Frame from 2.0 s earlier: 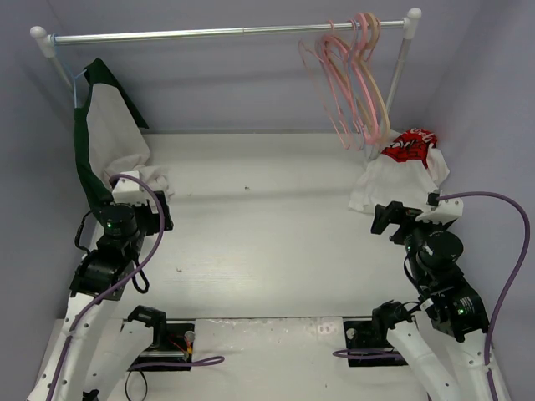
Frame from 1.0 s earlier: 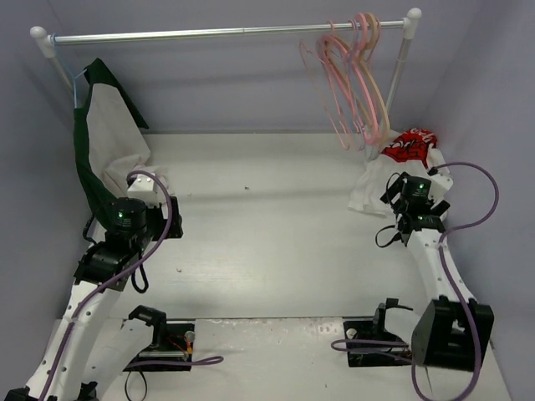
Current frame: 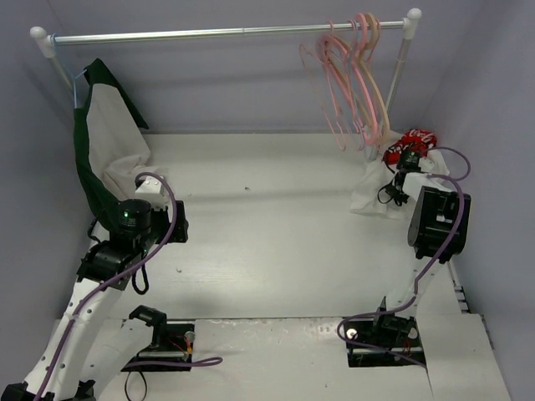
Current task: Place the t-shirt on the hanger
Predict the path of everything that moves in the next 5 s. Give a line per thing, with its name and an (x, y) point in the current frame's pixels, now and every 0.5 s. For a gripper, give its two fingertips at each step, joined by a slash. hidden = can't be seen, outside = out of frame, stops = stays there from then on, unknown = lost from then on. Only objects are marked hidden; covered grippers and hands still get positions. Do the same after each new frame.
white Coca-Cola t-shirt: (400, 175) (422, 164) (415, 179) (319, 188) (260, 185) (274, 220) (286, 240) (297, 253) (305, 254) (311, 255) (311, 255)
robot's left gripper: (155, 221)/(185, 222) (160, 207)/(191, 208) (169, 191)/(200, 194) (166, 194)/(197, 196) (149, 202)/(182, 201) (165, 212)/(195, 209) (184, 240)/(207, 232) (201, 229)/(205, 228) (250, 174)/(253, 174) (218, 214)/(237, 213) (219, 235)/(236, 232)
robot's right gripper: (393, 197)/(395, 199) (431, 143)/(433, 144) (433, 117)/(437, 118) (347, 94)/(349, 92) (249, 102)/(250, 99) (310, 186)/(332, 171) (304, 209)/(324, 198) (295, 214)/(315, 202) (296, 208)/(314, 197) (286, 204)/(304, 194) (274, 205)/(292, 197)

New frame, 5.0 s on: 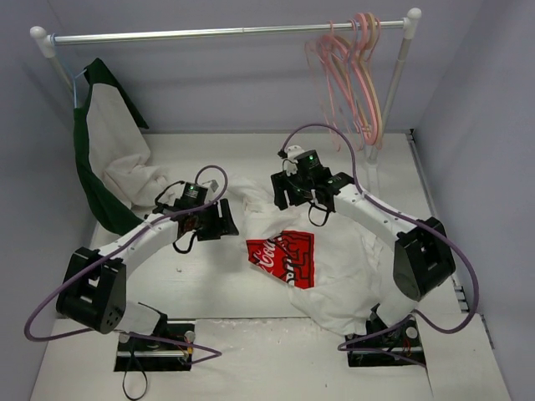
white Coca-Cola t-shirt: (311, 255) (311, 255) (311, 255) (300, 243) (271, 212) (244, 191) (239, 203) stops
robot's left gripper: (220, 236)/(237, 232) (228, 219)/(244, 214) (239, 209)/(247, 205) (237, 181)/(240, 180) (175, 54)/(179, 54) (213, 177)/(216, 178) (206, 210)/(225, 208) (191, 203)/(212, 199) (185, 220)/(207, 218) stops
robot's right gripper: (276, 203)/(293, 196) (277, 205)/(286, 201) (282, 207)/(284, 207) (279, 188)/(281, 187) (282, 76)/(285, 74) (270, 185)/(272, 183) (265, 220)/(281, 207) (278, 127)/(300, 112) (312, 100)/(340, 89) (319, 102)/(336, 96) (320, 105)/(329, 102)

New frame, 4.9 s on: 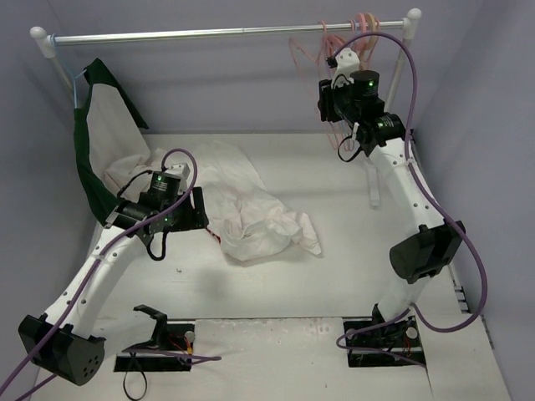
white Coca-Cola t-shirt: (240, 204) (240, 204) (240, 204) (240, 204) (240, 204) (240, 203) (238, 197) (238, 198) (238, 198) (238, 198) (240, 191)
thin pink hanger: (318, 84) (316, 77) (314, 101) (318, 174) (322, 186) (319, 193) (302, 201) (283, 204) (282, 203) (277, 201) (265, 188)
robot's left gripper: (185, 223)/(207, 221) (184, 224)/(206, 222) (190, 221)/(212, 219) (213, 222)/(225, 225) (217, 220)/(228, 224) (223, 219)/(226, 220) (208, 176)/(210, 176) (216, 181)/(219, 181) (209, 184)/(212, 184) (211, 185)/(214, 185) (224, 163)/(227, 163)
robot's right gripper: (320, 104)/(330, 101) (321, 101)/(325, 100) (326, 125)/(329, 123) (333, 194)/(336, 192) (336, 203)/(339, 201) (335, 208)/(338, 206) (322, 215)/(324, 212) (303, 216)/(305, 213) (304, 213)/(306, 211) (298, 212)/(300, 209) (284, 205)/(285, 203)

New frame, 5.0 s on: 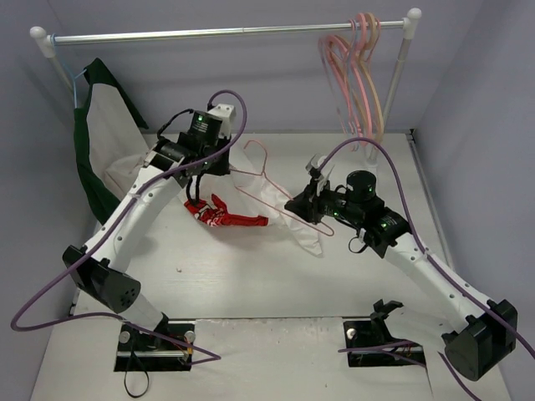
white Coca-Cola t-shirt: (240, 191) (239, 181) (234, 196) (234, 195) (231, 193) (231, 194) (232, 193) (231, 196) (230, 199) (222, 202) (222, 204)
thin pink hanger: (266, 190) (257, 161) (251, 169) (249, 166) (248, 169) (248, 169) (250, 164) (247, 170) (243, 175) (238, 182) (229, 170)
robot's left gripper: (224, 165)/(227, 166) (226, 136)/(230, 136) (237, 164)/(241, 165) (201, 151)/(222, 158) (182, 131)/(203, 141) (202, 135)/(215, 150) (202, 136)/(215, 150) (205, 135)/(217, 149) (214, 150)/(220, 158) (219, 170)/(220, 172) (215, 170)/(218, 172)
robot's right gripper: (285, 206)/(286, 203) (273, 177)/(274, 175) (268, 184)/(269, 181) (265, 182)/(266, 179) (263, 185)/(265, 182) (268, 182)/(269, 180) (266, 180)/(267, 177) (265, 181)/(266, 179) (263, 180)/(264, 177) (263, 178)/(264, 176) (264, 165)/(274, 152)

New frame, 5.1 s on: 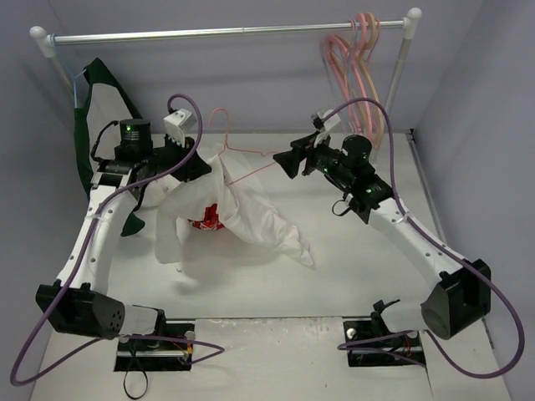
white Coca-Cola t-shirt: (222, 205) (219, 205) (221, 205) (222, 206) (223, 206) (226, 207) (231, 208) (235, 199) (237, 200) (237, 211) (240, 216)
thin pink hanger: (226, 166) (210, 162) (210, 166) (213, 170) (213, 173) (216, 181) (223, 188) (225, 176) (230, 173) (239, 183) (240, 201)
robot's left gripper: (209, 167)/(212, 169) (196, 165)/(200, 167) (198, 170)/(202, 172) (202, 172)/(205, 173) (198, 174)/(202, 175) (197, 187)/(201, 189) (199, 196)/(202, 199) (201, 192)/(205, 195) (209, 146)/(213, 149) (225, 183)/(227, 185) (224, 204)/(227, 206)
robot's right gripper: (275, 155)/(291, 143) (242, 190)/(256, 184) (224, 205)/(238, 204) (224, 212)/(236, 213) (233, 215)/(236, 215) (274, 175)/(276, 175) (287, 166)/(289, 166) (292, 152)/(294, 151) (271, 117)/(274, 114) (261, 155)/(263, 152) (255, 196)/(259, 190)

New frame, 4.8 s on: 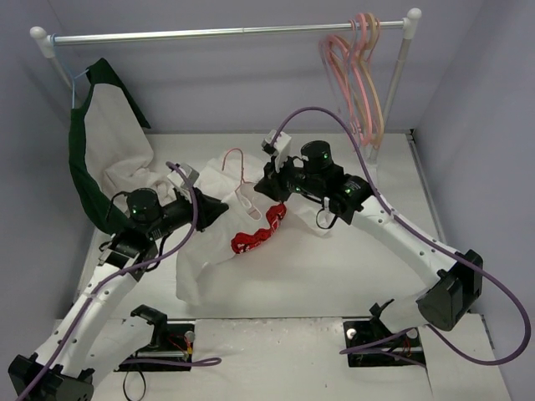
white Coca-Cola t-shirt: (241, 216) (241, 216) (243, 216) (247, 216) (251, 217) (271, 211) (262, 213) (261, 200) (268, 168) (274, 139) (275, 158)
thin pink hanger: (240, 200) (240, 201) (239, 201) (244, 196) (251, 188) (257, 182) (244, 178) (251, 156) (250, 114) (249, 75) (257, 101)
robot's left gripper: (225, 202)/(227, 204) (224, 210)/(226, 212) (223, 208)/(226, 210) (225, 205)/(227, 208) (220, 199)/(223, 201) (179, 181)/(197, 188) (163, 170)/(183, 173) (165, 171)/(185, 173) (165, 174)/(185, 174) (153, 168)/(175, 167) (161, 174)/(182, 173)
robot's right gripper: (255, 187)/(257, 185) (262, 187)/(270, 174) (279, 178)/(283, 160) (269, 193)/(269, 178) (267, 194)/(267, 189) (290, 178)/(291, 173) (268, 183)/(269, 178) (269, 174)/(271, 170) (285, 149)/(288, 146) (278, 87)/(282, 83) (274, 131)/(278, 128)

